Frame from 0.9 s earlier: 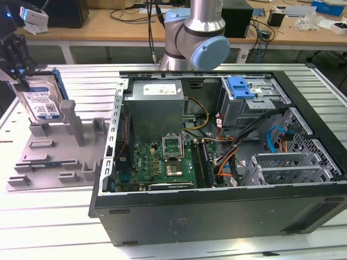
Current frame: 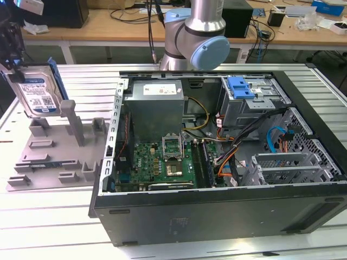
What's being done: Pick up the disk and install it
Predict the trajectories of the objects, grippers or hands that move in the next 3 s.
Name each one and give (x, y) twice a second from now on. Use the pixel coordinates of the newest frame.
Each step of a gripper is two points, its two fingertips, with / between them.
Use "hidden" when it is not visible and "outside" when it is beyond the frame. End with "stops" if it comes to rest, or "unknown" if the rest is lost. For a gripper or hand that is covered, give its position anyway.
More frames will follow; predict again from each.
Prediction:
hard disk in blue caddy: (36, 90) (34, 85) (32, 80) (29, 74) (26, 67) (22, 59) (18, 51)
gripper: (22, 77)/(18, 83) (19, 71)/(15, 78) (16, 65)/(11, 72) (12, 58)/(7, 64) (9, 51)/(3, 58) (4, 43)/outside outside

